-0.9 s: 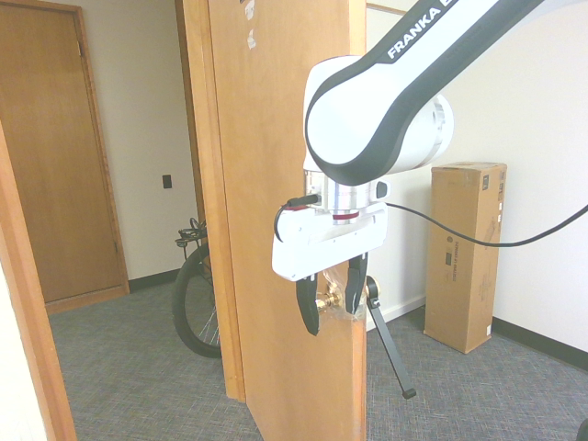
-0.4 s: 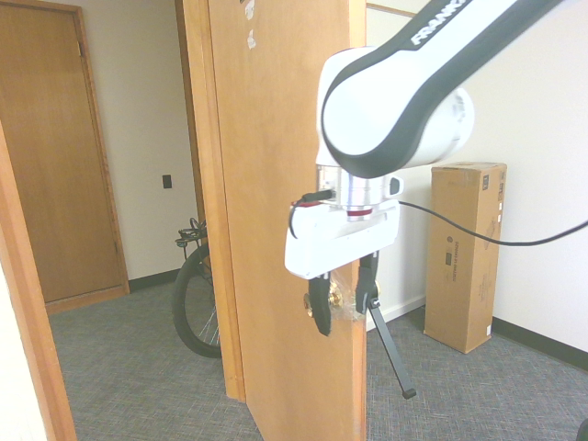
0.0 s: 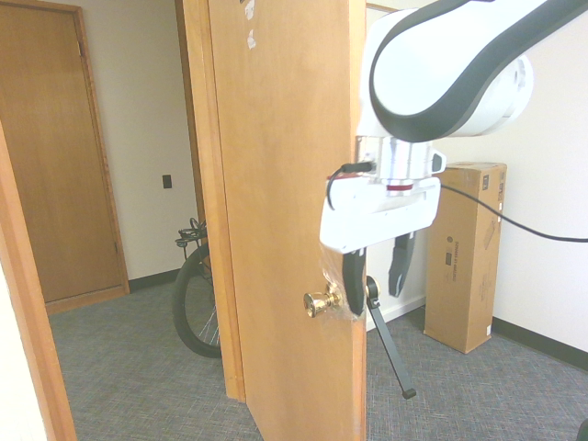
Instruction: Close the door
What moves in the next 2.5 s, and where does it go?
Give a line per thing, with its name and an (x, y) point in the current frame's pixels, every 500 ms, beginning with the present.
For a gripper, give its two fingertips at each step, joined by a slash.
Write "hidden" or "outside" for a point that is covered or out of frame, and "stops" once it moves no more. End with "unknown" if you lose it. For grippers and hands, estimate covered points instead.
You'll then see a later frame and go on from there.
wooden door with brass knob: (292, 211) (292, 211) (292, 211) (292, 211) (261, 210) (193, 211)
robot gripper: (357, 315)/(394, 297) (396, 274)/(434, 266) (435, 240)/(474, 238) (392, 236)/(427, 239) (303, 240)/(339, 246) (171, 234)/(217, 237)

